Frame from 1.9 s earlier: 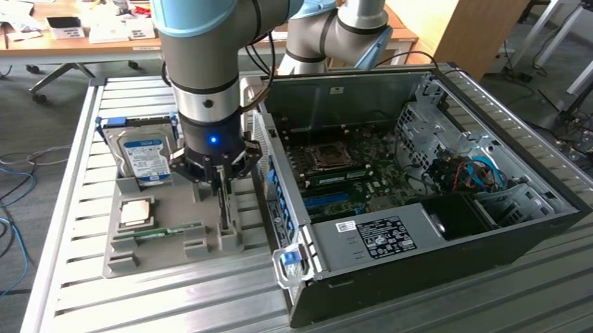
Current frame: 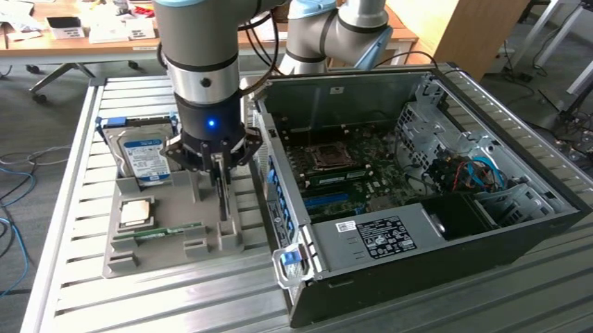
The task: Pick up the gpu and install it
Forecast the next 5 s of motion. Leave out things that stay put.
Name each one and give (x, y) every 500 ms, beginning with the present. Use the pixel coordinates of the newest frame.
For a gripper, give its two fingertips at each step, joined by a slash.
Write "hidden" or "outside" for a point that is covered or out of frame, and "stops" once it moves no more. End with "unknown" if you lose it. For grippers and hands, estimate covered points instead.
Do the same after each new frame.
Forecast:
graphics card: (221, 188) (221, 184) (221, 179) (220, 175) (220, 171) (219, 169) (219, 168) (219, 167) (218, 161) (218, 156) (218, 153)
gripper: (226, 180)/(215, 182) (226, 176)/(215, 177) (225, 170)/(214, 172) (225, 167)/(213, 168) (225, 164)/(213, 166) (225, 164)/(213, 166) (225, 164)/(213, 165) (224, 161)/(213, 162) (224, 155)/(212, 157) (223, 149)/(211, 151) (223, 147)/(211, 149)

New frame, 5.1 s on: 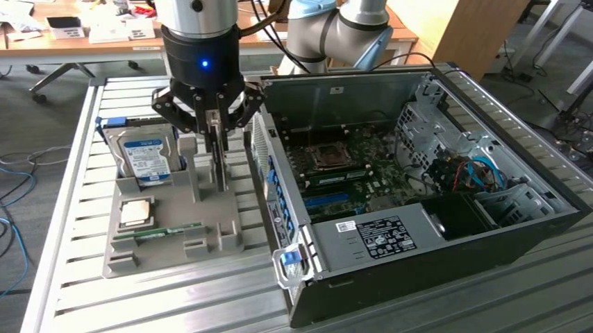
graphics card: (218, 153) (218, 152) (217, 150) (217, 148) (216, 145) (216, 141) (216, 139) (216, 137) stops
gripper: (223, 147)/(211, 149) (223, 147)/(211, 149) (223, 145)/(211, 147) (223, 143)/(210, 144) (223, 141)/(210, 142) (222, 137)/(209, 138) (222, 133)/(209, 134) stops

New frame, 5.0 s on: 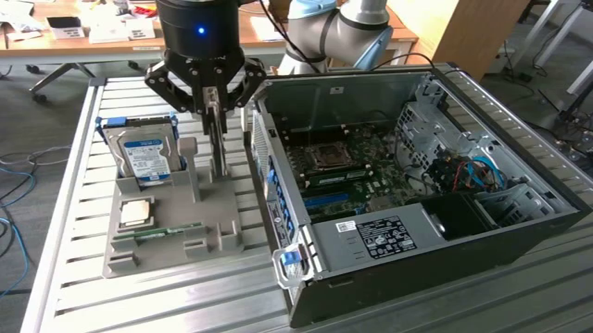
graphics card: (216, 133) (215, 128) (215, 122) (214, 117) (214, 111) (213, 106) (213, 101) (214, 100) (216, 99) stops
gripper: (221, 129)/(208, 130) (221, 124)/(208, 125) (221, 119)/(207, 120) (221, 114)/(207, 115) (220, 109)/(206, 110) (220, 104)/(206, 105) (220, 100)/(205, 101) (220, 98)/(205, 99) (220, 98)/(206, 99) (223, 98)/(208, 99) (226, 98)/(212, 99)

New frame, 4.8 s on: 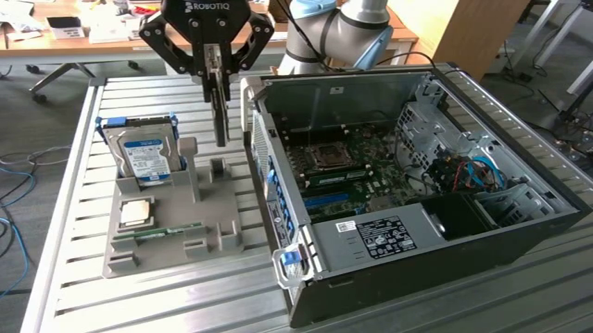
graphics card: (218, 97) (222, 96) (226, 96) (232, 96) (239, 95) (244, 95) (250, 95) (255, 95) (260, 94) (264, 94) (267, 94)
gripper: (225, 98)/(210, 99) (229, 97)/(215, 98) (233, 97)/(218, 98) (236, 97)/(222, 98) (243, 96)/(229, 97) (253, 95)/(239, 96) (256, 95)/(243, 96) (260, 95)/(246, 96) (263, 94)/(249, 95) (266, 94)/(252, 95) (269, 94)/(256, 95)

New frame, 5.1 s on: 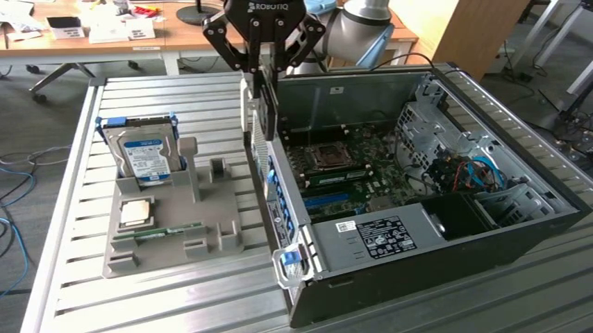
graphics card: (268, 94) (272, 94) (276, 94) (280, 94) (283, 94) (287, 94) (290, 93) (293, 93) (297, 93) (300, 93) (304, 93)
gripper: (270, 94)/(257, 95) (273, 93)/(260, 94) (277, 93)/(264, 94) (281, 93)/(268, 94) (284, 92)/(272, 93) (288, 92)/(275, 93) (291, 92)/(278, 93) (294, 92)/(281, 92) (297, 91)/(285, 92) (301, 91)/(288, 92) (305, 91)/(292, 91)

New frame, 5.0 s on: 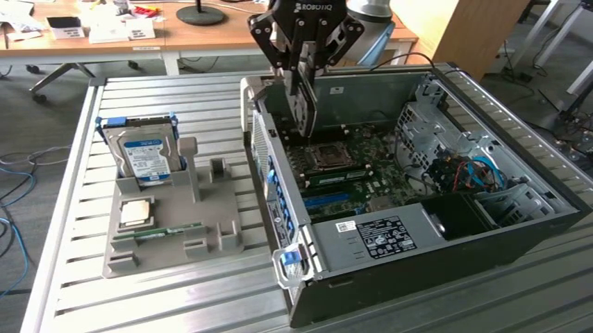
graphics card: (304, 93) (308, 93) (313, 93) (318, 93) (322, 92) (325, 92) (327, 92) (330, 92) (336, 91) (342, 91) (347, 91)
gripper: (305, 91)/(292, 91) (309, 90)/(296, 91) (313, 90)/(301, 91) (318, 89)/(306, 90) (323, 89)/(311, 90) (324, 89)/(312, 90) (325, 89)/(313, 89) (330, 88)/(318, 89) (335, 88)/(324, 89) (341, 87)/(329, 88) (347, 87)/(336, 87)

